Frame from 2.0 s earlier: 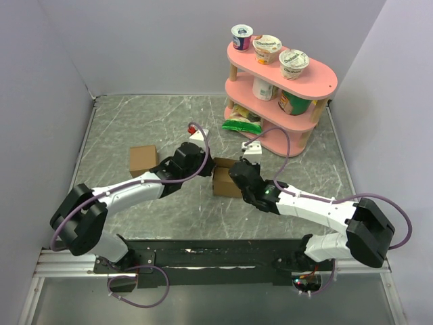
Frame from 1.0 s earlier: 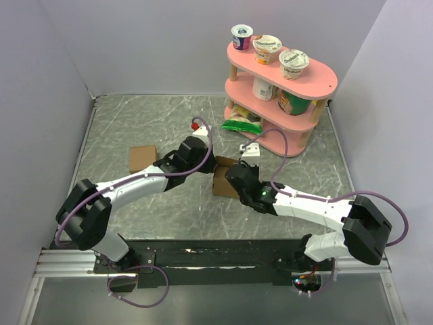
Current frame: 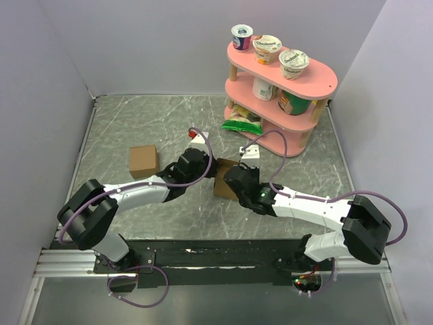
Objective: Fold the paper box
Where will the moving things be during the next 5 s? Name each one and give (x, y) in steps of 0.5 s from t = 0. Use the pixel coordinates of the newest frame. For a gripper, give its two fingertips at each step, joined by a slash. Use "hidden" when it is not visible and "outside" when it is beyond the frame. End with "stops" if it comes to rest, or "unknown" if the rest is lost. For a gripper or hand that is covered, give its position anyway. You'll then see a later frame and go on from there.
brown paper box: (229, 180) (230, 188) (229, 192) (230, 196) (230, 198) (231, 194) (233, 190) stops
robot's left gripper: (219, 164)/(219, 164) (219, 173)/(219, 173) (219, 175)/(219, 175) (218, 178)/(218, 178) (218, 179)/(218, 179) (213, 181)/(217, 183) (199, 186)/(211, 193) (205, 169)/(218, 174) (216, 177)/(225, 180) (215, 173)/(226, 176) (220, 173)/(225, 174)
robot's right gripper: (246, 170)/(246, 170) (247, 176)/(247, 176) (234, 179)/(257, 177) (223, 194)/(240, 177) (221, 199)/(236, 181) (223, 195)/(233, 183) (225, 192)/(234, 183) (222, 195)/(236, 182) stops

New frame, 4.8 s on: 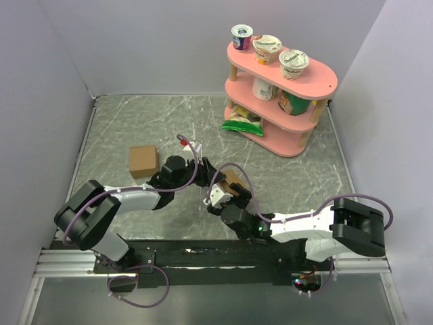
robot's right gripper: (223, 197)/(237, 183) (223, 199)/(238, 184) (220, 194)/(240, 177) (238, 184)/(260, 179) (239, 192)/(261, 189) (239, 194)/(260, 192) (240, 196)/(262, 194) (240, 197)/(262, 195) (240, 197)/(262, 196) (240, 197)/(262, 195) (243, 203)/(265, 199)

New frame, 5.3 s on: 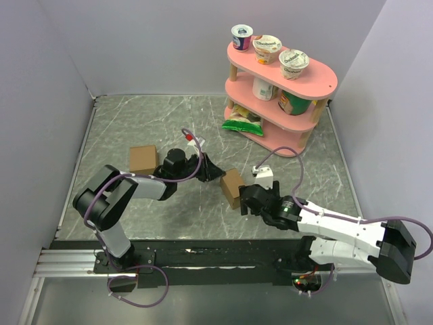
brown paper box: (235, 188) (235, 188) (235, 188) (234, 189) (232, 190) (229, 193) (223, 198) (224, 197) (228, 192) (231, 181) (233, 176)
robot's left gripper: (223, 172)/(225, 173) (222, 173)/(224, 173) (221, 173)/(223, 174) (218, 174)/(220, 175) (217, 175)/(220, 176) (214, 176)/(216, 177) (201, 193)/(205, 194) (191, 186)/(207, 188) (178, 171)/(195, 171) (172, 168)/(190, 167) (149, 155)/(167, 152)
robot's right gripper: (244, 202)/(266, 199) (241, 189)/(263, 186) (230, 196)/(250, 190) (231, 199)/(249, 193) (227, 190)/(246, 178) (220, 197)/(234, 182) (211, 205)/(226, 189) (211, 214)/(227, 196) (214, 214)/(230, 197) (218, 193)/(236, 179) (249, 152)/(270, 149)

